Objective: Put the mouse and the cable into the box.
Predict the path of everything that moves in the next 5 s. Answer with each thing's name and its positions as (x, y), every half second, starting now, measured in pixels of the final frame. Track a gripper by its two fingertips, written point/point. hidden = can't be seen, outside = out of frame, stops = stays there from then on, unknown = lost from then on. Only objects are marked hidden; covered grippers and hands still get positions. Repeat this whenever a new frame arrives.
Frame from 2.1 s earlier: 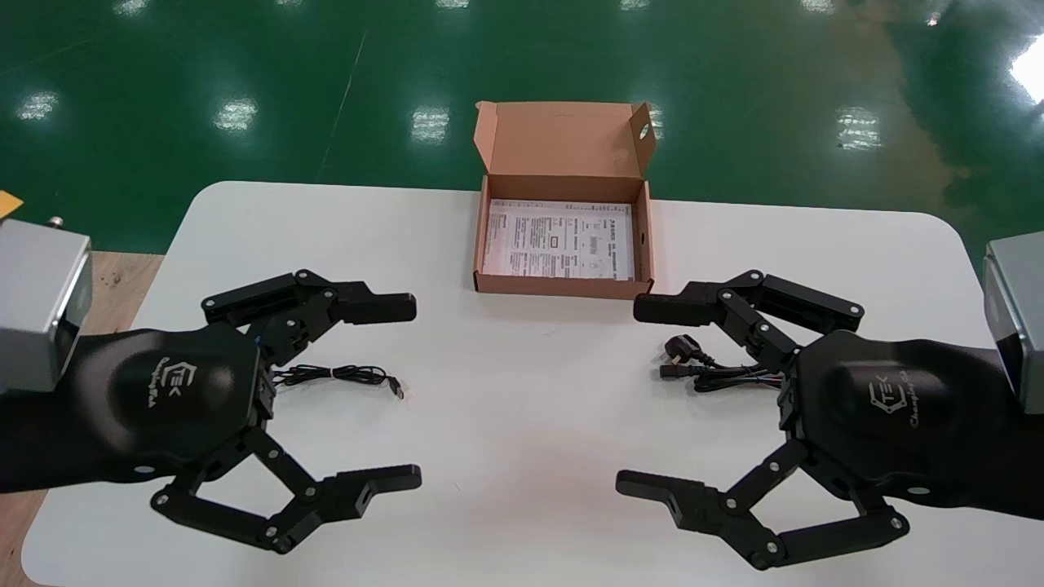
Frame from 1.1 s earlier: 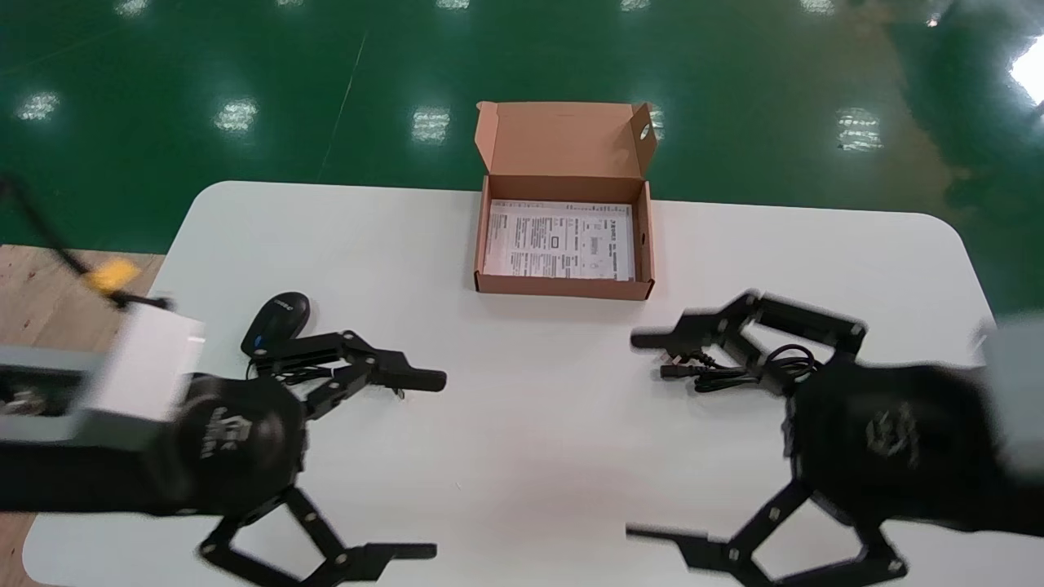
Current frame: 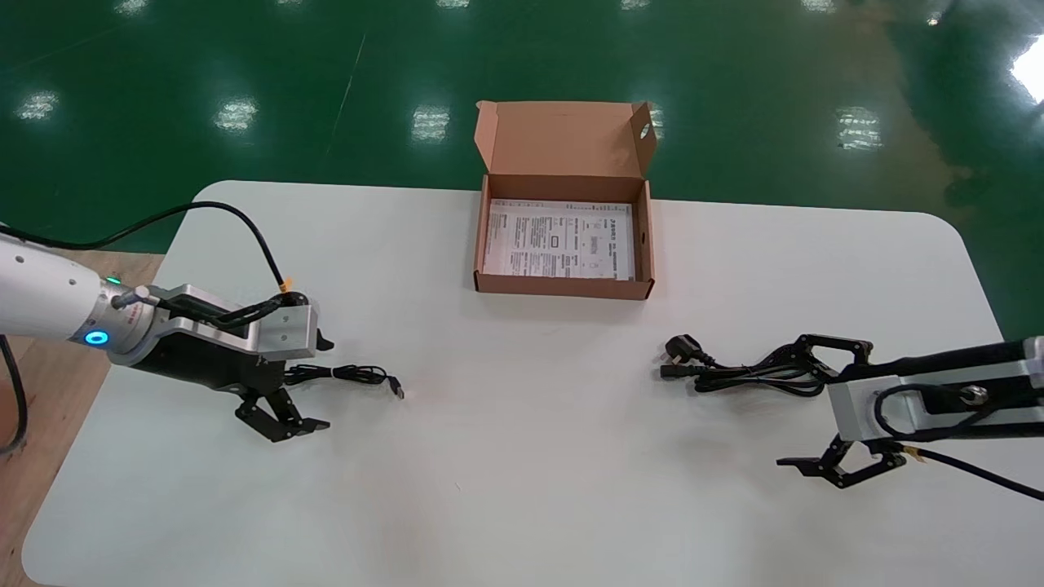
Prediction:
black wired mouse: (277, 324) (277, 324) (277, 324) (277, 324) (277, 324) (288, 301) (347, 184) (439, 5) (464, 80) (489, 156) (507, 185)
black power cable: (744, 369) (744, 369) (744, 369) (741, 364) (739, 360) (735, 268) (672, 211) (568, 178) (568, 210) (569, 241) (569, 248)
robot's left gripper: (320, 423)/(329, 359) (304, 425)/(315, 362) (305, 427)/(316, 366) (311, 418)/(318, 374) (316, 405)/(319, 387) (337, 321)/(337, 315) outside outside outside outside (600, 115)/(598, 110)
robot's right gripper: (791, 437)/(774, 365) (777, 390)/(767, 325) (772, 382)/(765, 321) (767, 375)/(761, 330) (761, 362)/(759, 344) (759, 297)/(759, 291) (675, 157)/(675, 153) (590, 178)/(590, 174) (575, 207)/(574, 202) (643, 180)/(645, 160) (842, 173)/(858, 122)

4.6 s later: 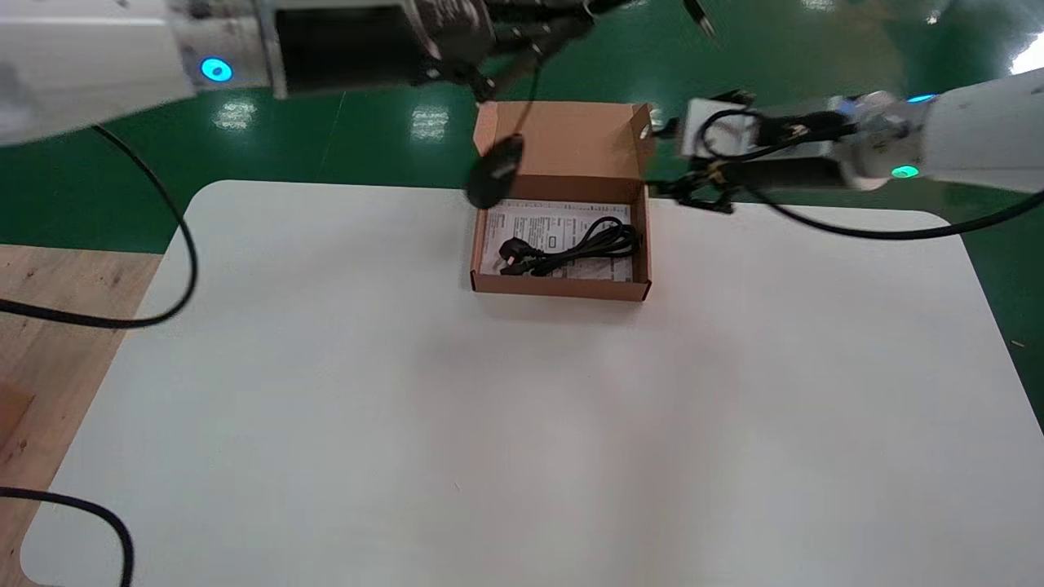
black wired mouse: (494, 171) (511, 188) (527, 205) (540, 218) stops
robot's left gripper: (573, 16)/(571, 9) (592, 116)/(590, 112) (564, 156)/(561, 153) (549, 199)/(546, 198) (548, 201)/(540, 200) (557, 201)/(533, 198) (547, 204)/(509, 189) (508, 235)/(472, 193) (450, 347)/(430, 253) (395, 496)/(397, 352) (398, 486)/(398, 345)
robot's right gripper: (681, 169)/(686, 144) (866, 184)/(885, 128) (905, 207)/(930, 134) (922, 217)/(946, 140) (915, 222)/(939, 146) (857, 224)/(884, 150) (765, 238)/(795, 165) (700, 273)/(729, 194) (655, 360)/(677, 258) (639, 474)/(647, 334) (641, 464)/(650, 327)

